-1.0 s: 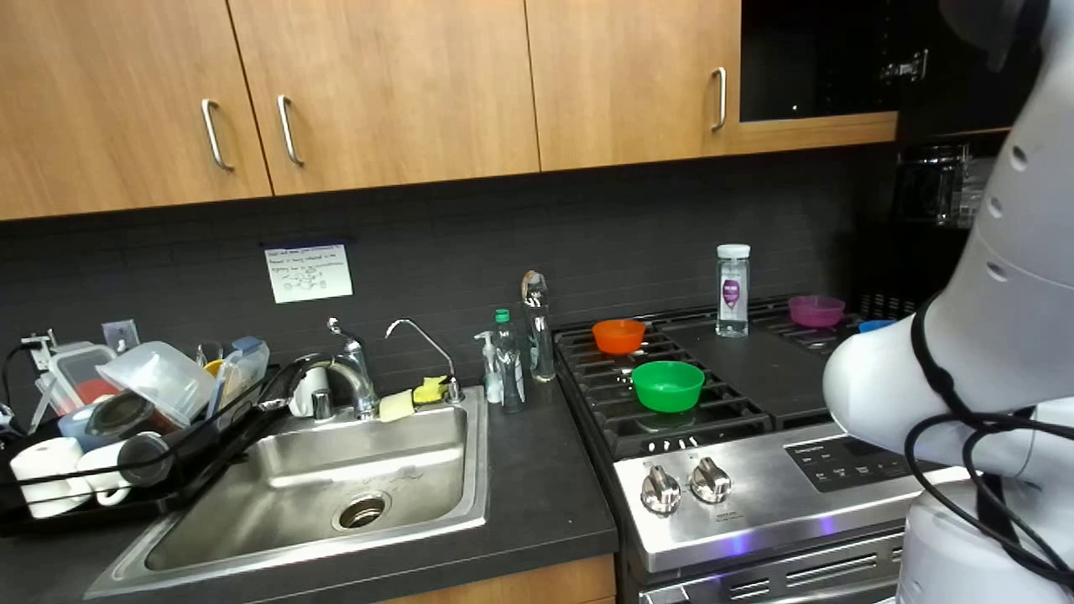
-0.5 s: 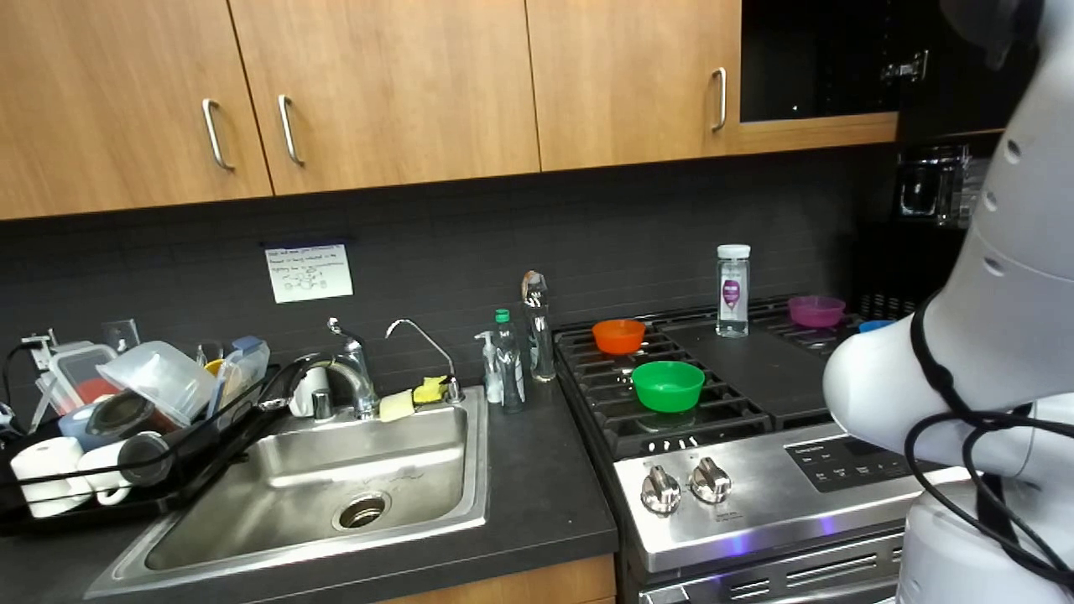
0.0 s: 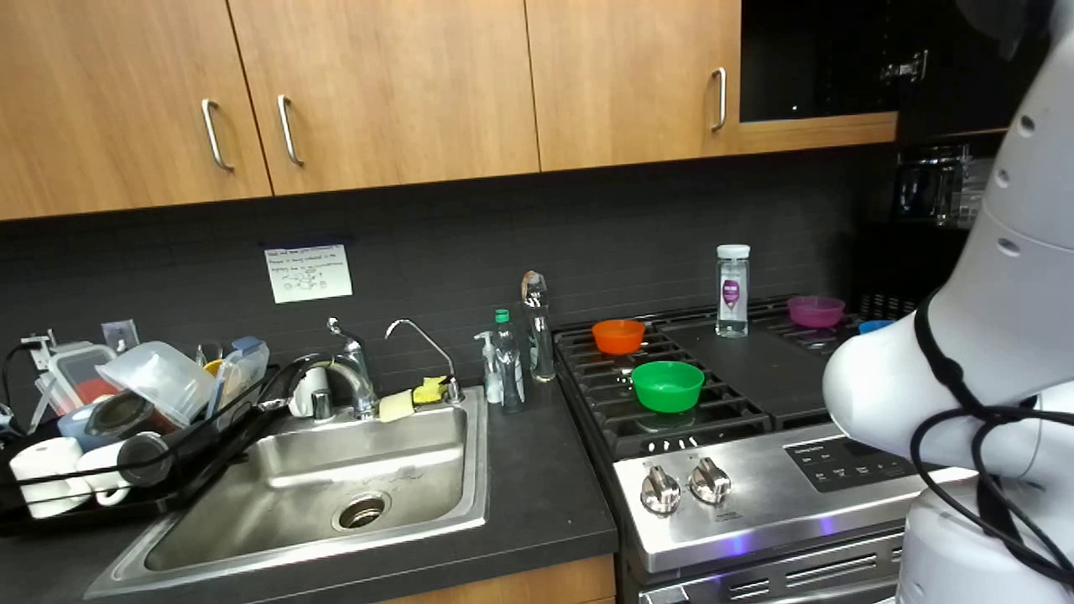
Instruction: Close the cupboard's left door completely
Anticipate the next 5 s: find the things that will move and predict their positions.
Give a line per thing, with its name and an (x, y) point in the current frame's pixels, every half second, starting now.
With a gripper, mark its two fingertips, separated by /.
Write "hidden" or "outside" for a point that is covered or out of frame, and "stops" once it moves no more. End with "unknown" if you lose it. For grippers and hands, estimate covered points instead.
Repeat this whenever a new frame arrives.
wooden cupboard door with silver handle: (990, 64) (990, 64) (990, 64) (990, 64) (989, 64) (965, 66) (915, 69) (862, 71) (835, 73) stops
gripper: outside outside outside outside outside outside outside outside outside (869, 30)/(804, 42) (862, 86)/(799, 98)

